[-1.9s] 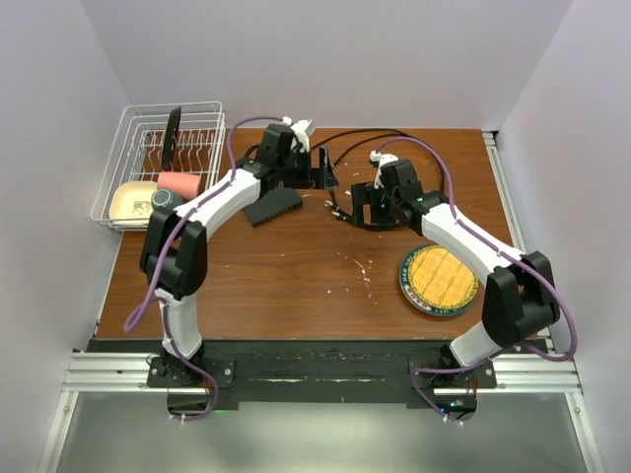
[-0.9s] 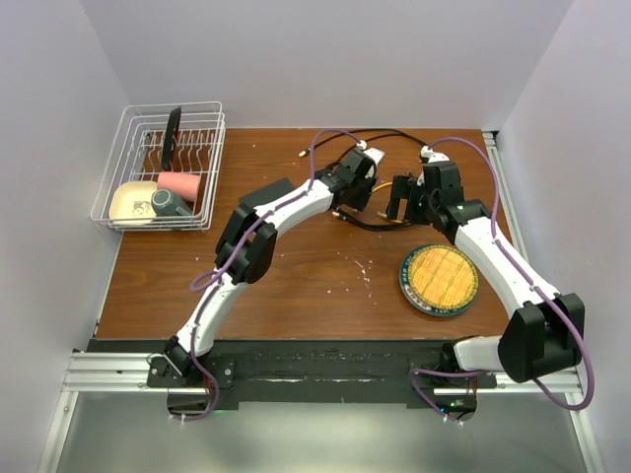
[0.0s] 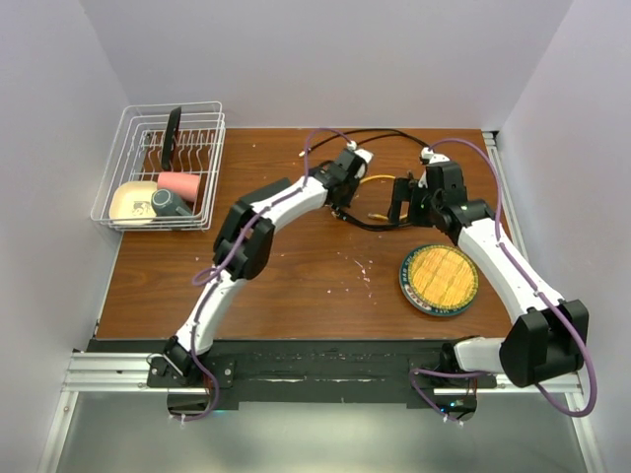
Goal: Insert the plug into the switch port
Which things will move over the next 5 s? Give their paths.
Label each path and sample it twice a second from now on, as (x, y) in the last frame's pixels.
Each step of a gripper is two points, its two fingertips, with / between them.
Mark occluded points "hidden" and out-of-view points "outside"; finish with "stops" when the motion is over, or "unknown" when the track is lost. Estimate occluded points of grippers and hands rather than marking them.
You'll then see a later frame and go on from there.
yellow ethernet cable: (385, 195) (337, 97) (362, 177) (375, 232) (364, 242) (358, 248) (358, 248) (359, 249) stops
robot's left gripper: (341, 198)/(341, 198) (291, 117)/(291, 117) (305, 184)/(305, 184) (319, 203)/(319, 203) (321, 204)/(321, 204) (316, 193)/(323, 202) (272, 158)/(302, 180) (288, 177)/(308, 202) (313, 181)/(323, 202) (327, 193)/(330, 200) (329, 201)/(329, 202)
robot's right gripper: (390, 214)/(424, 217) (382, 172)/(415, 167) (332, 176)/(355, 154) (324, 200)/(340, 181) (324, 218)/(336, 200) (330, 212)/(330, 211) (330, 212)/(331, 212) (331, 214)/(332, 214) stops

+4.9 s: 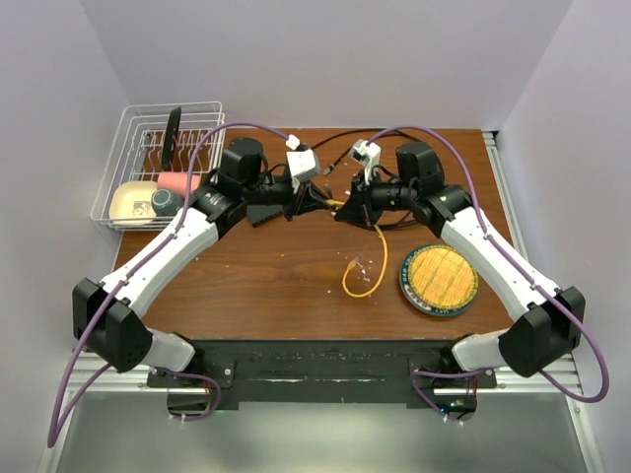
yellow ethernet cable: (362, 251) (368, 244) (370, 245) (371, 249) (371, 250) (369, 253) (368, 253) (363, 257) (356, 262) (356, 264) (355, 269)
robot's left gripper: (328, 201)/(329, 202) (325, 202)/(326, 203) (327, 203)/(327, 204) (329, 204)/(330, 205) (329, 204)/(329, 205) (329, 205)/(329, 206) (329, 205)/(329, 206) (329, 206)/(329, 207) (309, 167)/(321, 184) (275, 154)/(300, 161) (263, 172)/(286, 174)
robot's right gripper: (335, 217)/(336, 216) (330, 205)/(342, 190) (329, 210)/(336, 197) (331, 208)/(334, 202) (330, 210)/(334, 203) (331, 209)/(333, 205) (330, 212)/(333, 205) (332, 210)/(332, 209) (333, 213)/(333, 212) (337, 217)/(338, 217) (341, 225)/(341, 224)

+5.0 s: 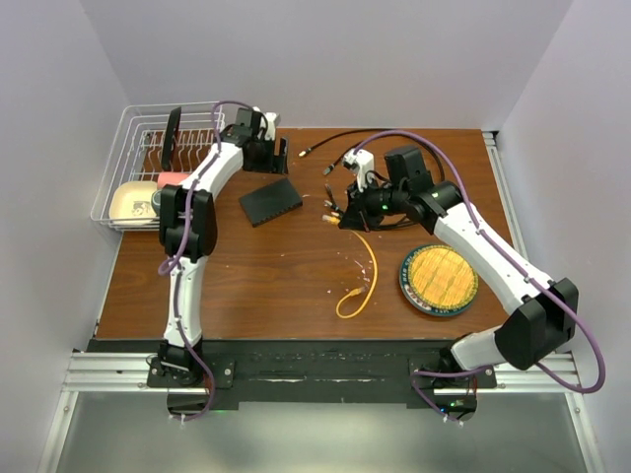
yellow ethernet cable: (355, 269) (347, 272) (339, 277) (343, 291) (345, 290) (341, 287) (339, 287) (339, 288) stops
black network switch: (271, 202) (275, 212) (287, 221) (303, 227) stops
robot's left gripper: (264, 170)/(286, 173) (261, 199)/(282, 200) (269, 214)/(289, 214) (290, 221)/(309, 224) (294, 220)/(313, 224) (299, 215)/(317, 219) (301, 216)/(318, 219) (289, 218)/(310, 221) (293, 222)/(309, 224) stops
robot's right gripper: (341, 224)/(341, 224) (340, 222)/(341, 221) (323, 238)/(324, 238) (335, 252)/(335, 251) (345, 251)/(345, 250) (339, 253)/(339, 253) (335, 254)/(336, 253) (333, 255)/(333, 254) stops

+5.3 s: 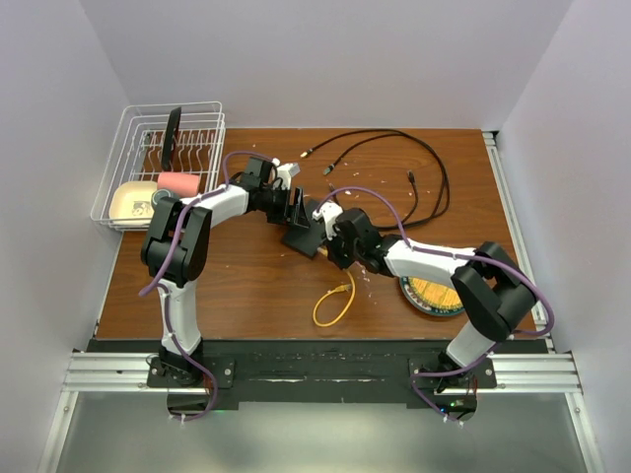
yellow ethernet cable: (335, 292) (333, 292) (330, 293) (328, 294) (328, 295) (328, 295) (328, 296) (327, 296) (326, 295) stops

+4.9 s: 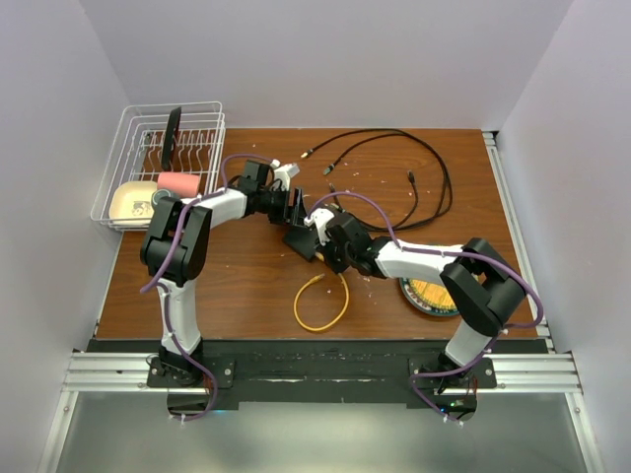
yellow ethernet cable: (322, 297) (320, 297) (319, 298) (319, 299) (320, 300) (320, 300) (315, 300) (310, 299) stops
robot's left gripper: (298, 224)/(312, 226) (299, 226)/(312, 228) (300, 229)/(309, 230) (301, 230)/(308, 231) (301, 232)/(308, 232) (297, 235)/(307, 236) (295, 232)/(307, 234) (294, 231)/(305, 234) (292, 231)/(302, 235) stops
robot's right gripper: (327, 261)/(327, 261) (325, 262)/(326, 261) (327, 264)/(327, 263) (327, 265)/(327, 264) (327, 265)/(328, 265) (327, 264)/(327, 263) (320, 264)/(321, 263) (316, 262)/(316, 261) stops

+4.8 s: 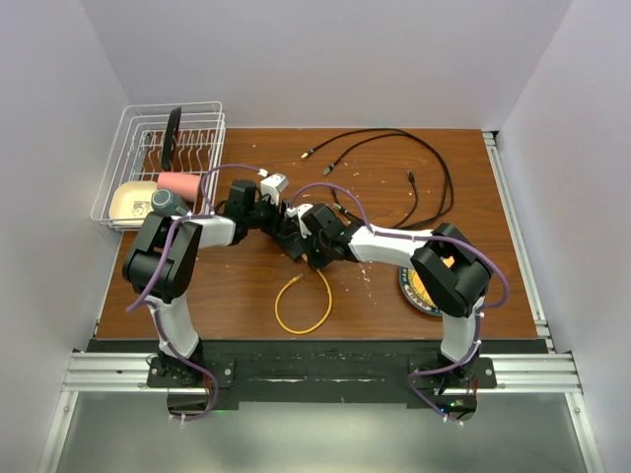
yellow ethernet cable: (305, 298) (312, 300) (325, 296) (345, 287) (345, 287) (345, 287) (346, 287) (347, 287) (341, 289) (335, 292) (329, 296)
black network switch: (298, 233) (302, 236) (302, 234) (300, 232) (301, 232) (301, 232) (302, 232) (303, 232) (304, 230) (307, 231) (311, 233)
robot's left gripper: (291, 232)/(301, 237) (292, 237)/(305, 240) (287, 236)/(302, 237) (280, 241)/(298, 239) (278, 236)/(297, 233) (283, 232)/(301, 230) (285, 232)/(301, 229) (287, 232)/(302, 229) (288, 231)/(303, 229) (292, 229)/(304, 228) (300, 229)/(308, 230)
robot's right gripper: (311, 260)/(312, 260) (322, 263)/(322, 263) (324, 258)/(328, 256) (322, 249)/(333, 241) (331, 247)/(345, 237) (328, 257)/(338, 249) (326, 259)/(335, 251) (323, 255)/(339, 241) (327, 253)/(331, 248) (324, 254)/(328, 251) (324, 258)/(327, 255)

